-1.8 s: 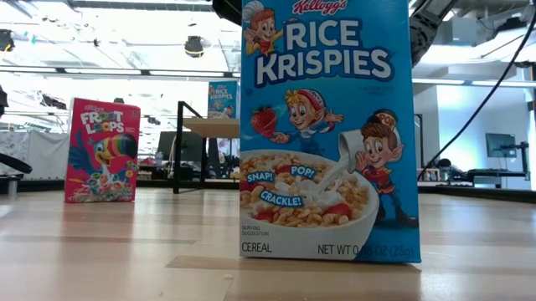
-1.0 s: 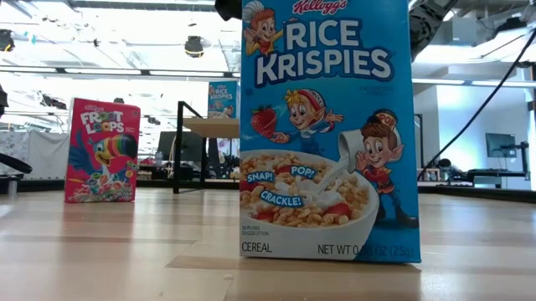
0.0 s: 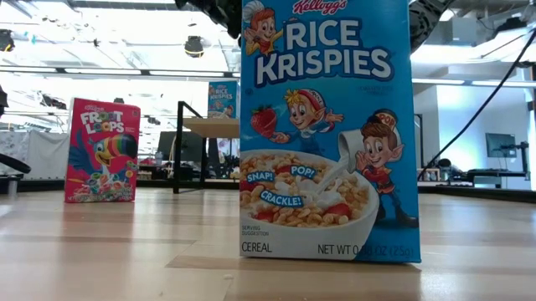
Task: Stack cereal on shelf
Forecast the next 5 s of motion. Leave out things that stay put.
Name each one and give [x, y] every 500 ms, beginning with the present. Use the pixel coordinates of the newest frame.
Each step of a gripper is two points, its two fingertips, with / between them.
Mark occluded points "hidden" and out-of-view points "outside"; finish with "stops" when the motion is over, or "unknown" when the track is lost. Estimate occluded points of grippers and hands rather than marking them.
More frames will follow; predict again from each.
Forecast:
robot's left gripper: [282, 53]/[279, 37] [287, 69]/[287, 54] [286, 72]/[288, 59] [284, 75]/[287, 63] [282, 77]/[285, 64] [269, 72]/[270, 58] [246, 90]/[243, 75] [258, 92]/[262, 90] [258, 107]/[263, 108] [263, 112]/[268, 111] [267, 116]/[272, 113]
robot's right gripper: [273, 100]/[291, 101] [272, 100]/[291, 101] [272, 101]/[290, 102] [276, 109]/[294, 109] [279, 98]/[298, 99] [282, 82]/[299, 80] [324, 62]/[337, 66] [325, 111]/[342, 111] [313, 118]/[332, 119] [307, 115]/[327, 118] [305, 114]/[324, 117]

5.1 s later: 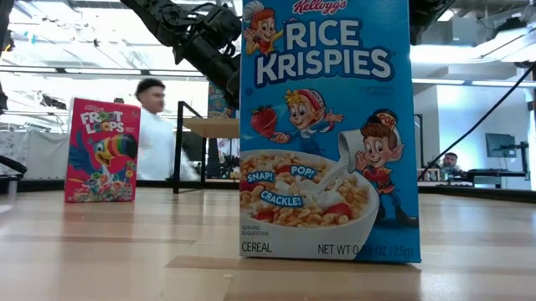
robot's left gripper: [267, 116]/[273, 112] [268, 119]/[272, 114] [268, 120]/[272, 114] [274, 117]/[277, 110] [269, 113]/[269, 105] [265, 108]/[262, 96] [259, 104]/[251, 83] [261, 102]/[256, 81] [271, 97]/[268, 77] [257, 93]/[254, 75] [229, 65]/[224, 46]
robot's right gripper: [304, 114]/[323, 117] [297, 104]/[316, 110] [286, 80]/[304, 88] [279, 64]/[297, 71] [278, 65]/[294, 71] [274, 62]/[290, 69] [268, 58]/[282, 67] [265, 50]/[278, 61] [265, 47]/[279, 58] [272, 29]/[285, 42] [262, 42]/[276, 58]

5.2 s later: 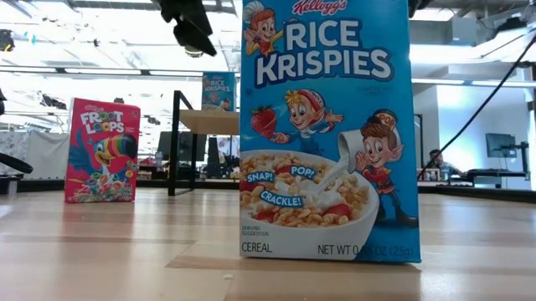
robot's left gripper: [216, 54]/[213, 35] [205, 40]/[202, 20] [205, 41]/[202, 21] [205, 41]/[202, 21] [206, 40]/[202, 21] [206, 40]/[202, 21] [206, 40]/[202, 21] [206, 40]/[202, 21] [200, 49]/[195, 29] [198, 70]/[193, 51] [204, 90]/[199, 74]
robot's right gripper: [254, 55]/[269, 69] [255, 86]/[274, 93] [261, 92]/[280, 98] [262, 88]/[281, 94] [255, 86]/[273, 95] [261, 93]/[280, 99] [270, 97]/[290, 102] [272, 99]/[291, 103] [270, 84]/[289, 85] [295, 64]/[309, 59] [332, 13]/[347, 15]

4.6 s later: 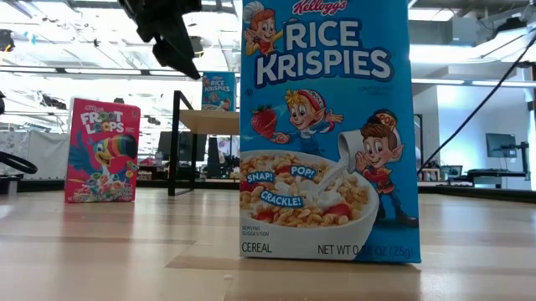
robot's left gripper: [199, 76]/[194, 57] [206, 98]/[200, 83] [208, 117]/[205, 112] [199, 123]/[200, 123] [198, 124]/[200, 125] [201, 111]/[202, 106] [198, 63]/[200, 50] [193, 49]/[195, 40] [193, 49]/[193, 42] stops
robot's right gripper: [302, 52]/[316, 49] [336, 8]/[352, 11] [341, 10]/[356, 12] [340, 14]/[355, 15] [340, 14]/[355, 15] [341, 15]/[356, 16] [363, 24]/[377, 27] [375, 63]/[390, 69] [344, 80]/[358, 82] [335, 97]/[350, 97] [333, 110]/[350, 108]

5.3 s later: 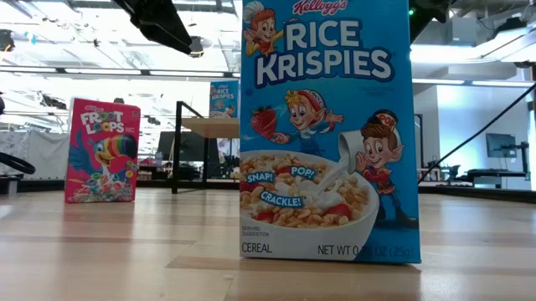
robot's right gripper: [334, 110]/[351, 109] [326, 109]/[344, 111] [323, 106]/[341, 110] [322, 104]/[340, 108] [328, 100]/[345, 104] [336, 109]/[353, 111] [343, 112]/[359, 113] [349, 76]/[364, 78] [349, 49]/[365, 52] [367, 77]/[383, 79] [363, 88]/[379, 92]

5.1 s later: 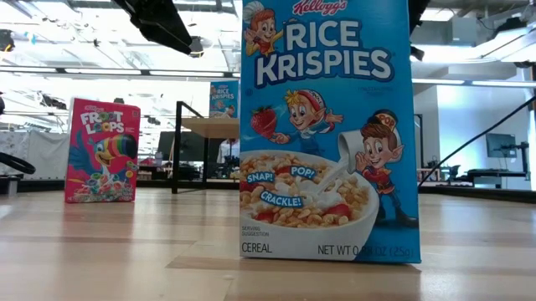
robot's left gripper: [191, 51]/[192, 43] [191, 51]/[192, 43] [191, 51]/[192, 43] [191, 51]/[192, 43] [191, 52]/[192, 43] [190, 52]/[192, 45] [182, 52]/[191, 52] [171, 32]/[183, 44] [181, 29]/[191, 35] [198, 24]/[203, 12] [197, 27]/[194, 7]
robot's right gripper: [362, 87]/[378, 91] [370, 108]/[387, 110] [360, 102]/[376, 106] [356, 100]/[372, 104] [355, 106]/[371, 109] [366, 95]/[381, 97] [382, 90]/[394, 92] [385, 83]/[401, 91] [387, 65]/[400, 81] [407, 34]/[420, 59] [432, 9]/[449, 38]

